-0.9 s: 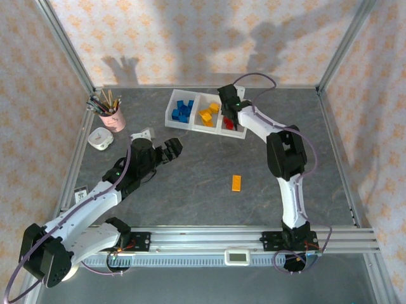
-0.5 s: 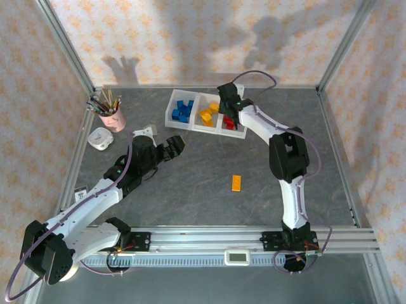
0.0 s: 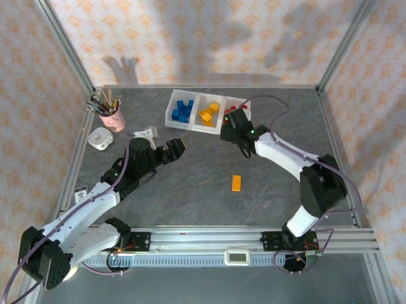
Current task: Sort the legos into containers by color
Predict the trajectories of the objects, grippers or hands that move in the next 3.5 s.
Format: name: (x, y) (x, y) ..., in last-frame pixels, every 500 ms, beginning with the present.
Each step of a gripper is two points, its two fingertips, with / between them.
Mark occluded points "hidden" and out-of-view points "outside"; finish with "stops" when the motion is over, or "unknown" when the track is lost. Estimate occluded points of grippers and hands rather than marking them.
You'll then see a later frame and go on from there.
yellow-orange rectangular lego brick: (236, 183) (236, 183) hidden hidden hidden hidden hidden (212, 112)
robot's left gripper: (165, 149)/(182, 142) (168, 167)/(185, 162) (167, 167)/(185, 162) (166, 166)/(184, 161) (162, 158)/(179, 151) (155, 150)/(172, 141) (155, 144)/(173, 135) (120, 140)/(139, 128)
robot's right gripper: (227, 131)/(244, 134) (223, 174)/(242, 176) (229, 182)/(245, 185) (235, 183)/(241, 184) (214, 155)/(219, 156) (207, 113)/(212, 114) (203, 96)/(218, 98) (259, 106)/(282, 114)

